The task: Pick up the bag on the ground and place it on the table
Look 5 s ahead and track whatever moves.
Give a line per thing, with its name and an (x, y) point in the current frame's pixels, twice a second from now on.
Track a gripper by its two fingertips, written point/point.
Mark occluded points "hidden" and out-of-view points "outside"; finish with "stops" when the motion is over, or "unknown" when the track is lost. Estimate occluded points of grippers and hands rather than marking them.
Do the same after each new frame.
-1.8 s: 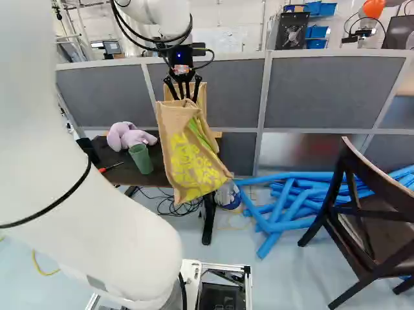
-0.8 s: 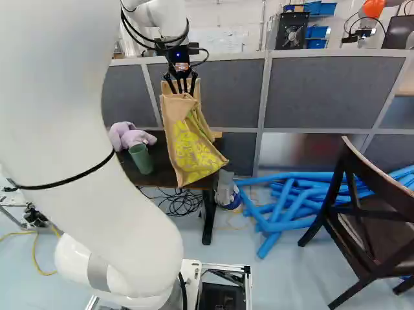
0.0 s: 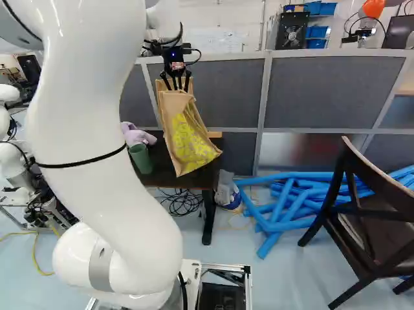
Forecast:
burlap tote bag with yellow print: (185, 130) (186, 133) (188, 135) (190, 138) (191, 139) (193, 149) stops
black gripper with orange fingertips: (177, 105)/(182, 105) (178, 109)/(182, 108) (180, 114)/(184, 113) (182, 119)/(186, 118) (183, 121)/(187, 120) (179, 121)/(193, 119) (172, 121)/(198, 118) (169, 119)/(199, 116) (168, 116)/(199, 112) (167, 112)/(197, 107) (166, 107)/(196, 103)

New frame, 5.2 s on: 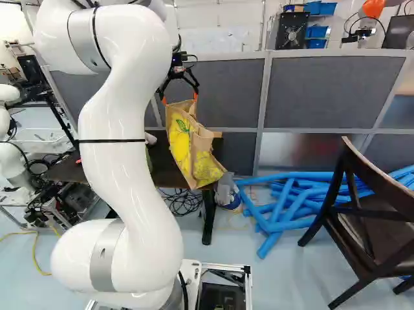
burlap tote bag with yellow print: (193, 147) (195, 146) (197, 144) (199, 140) (201, 136) (203, 132) (205, 127) (207, 125) stops

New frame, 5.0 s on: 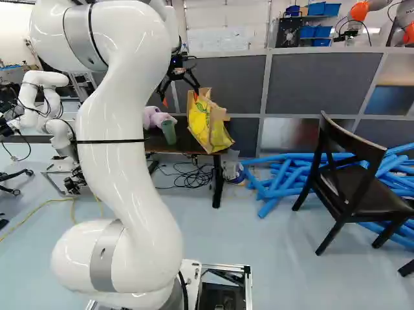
black gripper with orange fingertips: (166, 107)/(196, 101) (168, 110)/(197, 104) (170, 116)/(200, 109) (172, 121)/(202, 114) (174, 127)/(204, 120) (176, 137)/(206, 130) (175, 148)/(205, 141) (172, 159)/(203, 151) (168, 170)/(200, 161) (165, 176)/(198, 168) (164, 179)/(197, 170)

